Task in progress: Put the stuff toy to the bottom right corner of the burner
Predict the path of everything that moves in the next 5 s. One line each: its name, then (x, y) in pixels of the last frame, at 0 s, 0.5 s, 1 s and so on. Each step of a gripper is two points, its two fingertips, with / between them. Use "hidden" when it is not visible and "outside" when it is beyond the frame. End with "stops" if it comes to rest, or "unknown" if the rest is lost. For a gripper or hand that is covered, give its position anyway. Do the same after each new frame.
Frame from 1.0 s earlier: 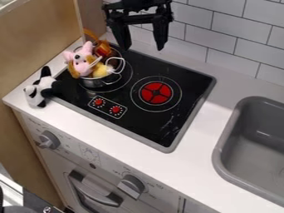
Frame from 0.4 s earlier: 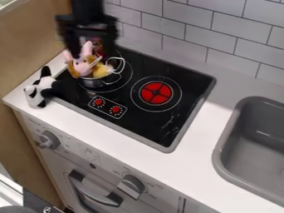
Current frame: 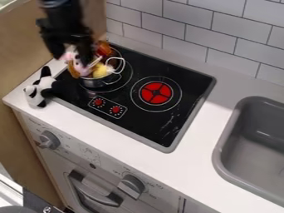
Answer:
pink plush dog: (81, 61) (81, 61) (81, 61) (81, 61) (81, 62) (82, 65) (85, 68) (80, 53) (100, 47) (149, 80) (157, 101)
brown toy with orange ribbon: (101, 49) (101, 49) (101, 49) (101, 49) (100, 50) (98, 50) (94, 52) stops
black robot gripper: (57, 58)/(87, 64) (50, 59)/(77, 70) (52, 55)/(79, 66) (65, 56)/(92, 65) (71, 60)/(96, 67) (76, 64)/(96, 69) (83, 67)/(91, 70) (76, 52)/(84, 54) (97, 45)/(108, 47) (147, 80)/(159, 80) (149, 96)/(168, 96)

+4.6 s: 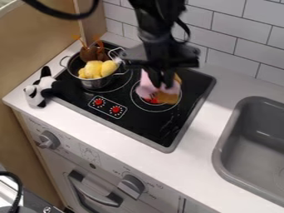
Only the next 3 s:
pink plush dog: (159, 87) (156, 105) (153, 123) (152, 130) stops
black robot gripper: (157, 87)/(169, 87) (147, 99)/(167, 99) (137, 111)/(166, 111) (128, 105)/(165, 104) (115, 84)/(155, 82) (98, 61)/(136, 60) (92, 56)/(130, 59)

